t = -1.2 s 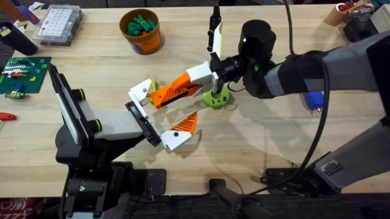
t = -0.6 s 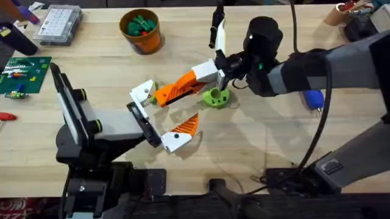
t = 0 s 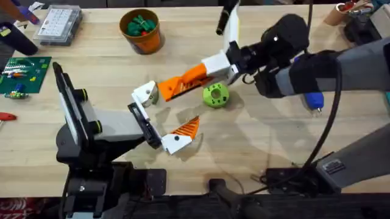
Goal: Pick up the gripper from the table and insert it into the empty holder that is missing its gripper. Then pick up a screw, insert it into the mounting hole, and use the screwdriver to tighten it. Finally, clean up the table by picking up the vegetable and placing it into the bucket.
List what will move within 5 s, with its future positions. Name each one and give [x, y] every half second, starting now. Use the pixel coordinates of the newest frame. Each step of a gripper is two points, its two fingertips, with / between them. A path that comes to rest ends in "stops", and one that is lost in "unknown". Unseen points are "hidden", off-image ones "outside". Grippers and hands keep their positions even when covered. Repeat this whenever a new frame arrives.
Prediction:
orange gripper finger: [176, 87] [178, 94] [172, 99] [170, 99] [169, 98] [168, 98] [167, 97] [165, 96] [163, 94] [162, 93] [161, 92]
robot's right gripper: [185, 81]/[185, 81] [186, 88]/[186, 88] [181, 92]/[181, 92] [178, 94]/[178, 94] [177, 91]/[177, 91] [175, 93]/[175, 93] [174, 91]/[174, 91] [171, 90]/[171, 90] [170, 89]/[170, 89] [169, 88]/[169, 88] [164, 88]/[164, 88]

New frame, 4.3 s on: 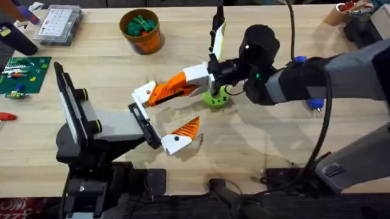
robot's right gripper: [169, 88]/[169, 88] [165, 86]/[165, 86] [163, 86]/[163, 86] [160, 85]/[160, 85] [159, 85]/[159, 85] [160, 85]/[160, 85] [159, 85]/[159, 85] [160, 85]/[160, 85] [154, 78]/[161, 92] [158, 69]/[164, 83] [164, 43]/[175, 55]

